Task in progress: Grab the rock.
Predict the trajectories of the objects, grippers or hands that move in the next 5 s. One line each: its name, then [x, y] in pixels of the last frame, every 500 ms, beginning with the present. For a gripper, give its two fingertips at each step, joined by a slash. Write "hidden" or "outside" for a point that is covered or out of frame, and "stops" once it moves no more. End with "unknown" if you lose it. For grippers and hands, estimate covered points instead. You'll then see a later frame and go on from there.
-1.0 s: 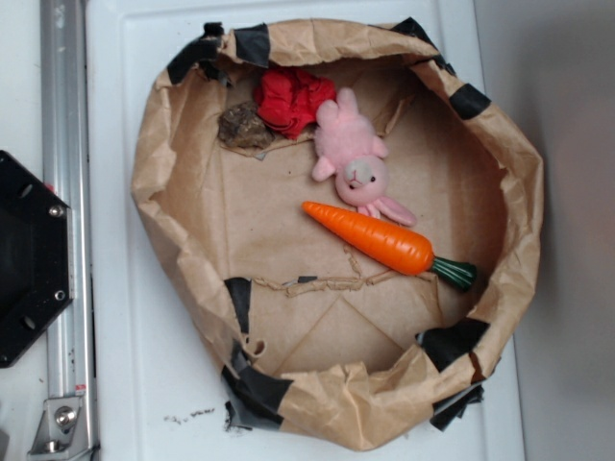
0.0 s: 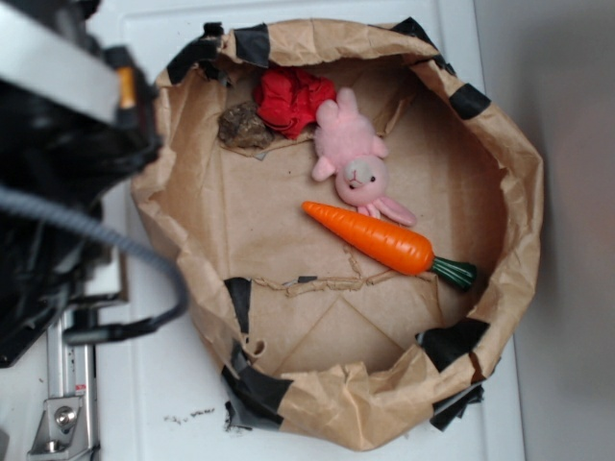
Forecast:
red crumpled paper: [291, 100] hidden hidden hidden hidden [296, 98] [304, 96] [306, 93] [308, 91] [320, 85] [324, 85]
robot's right gripper: [95, 136]/[103, 277] [301, 137]/[299, 255] [309, 156]/[294, 262] [309, 155]/[294, 262] [277, 157]/[274, 252] [231, 134]/[241, 218] [207, 117]/[219, 204] [210, 83]/[228, 171] [220, 78]/[238, 164] [249, 67]/[263, 146] [258, 75]/[267, 131]

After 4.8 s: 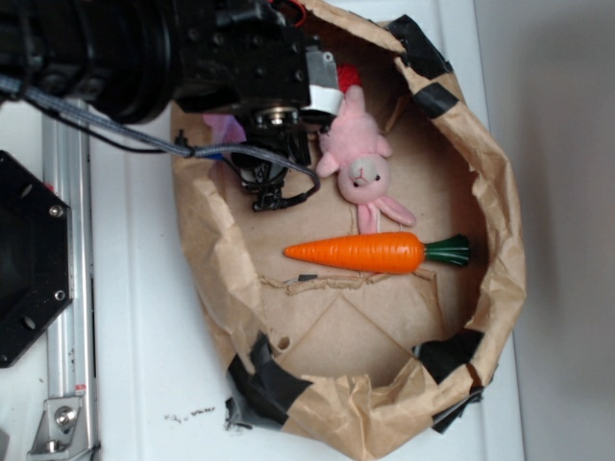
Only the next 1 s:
robot's right gripper: [255, 74]/[266, 135] [270, 72]/[279, 127] [301, 120]/[312, 179]

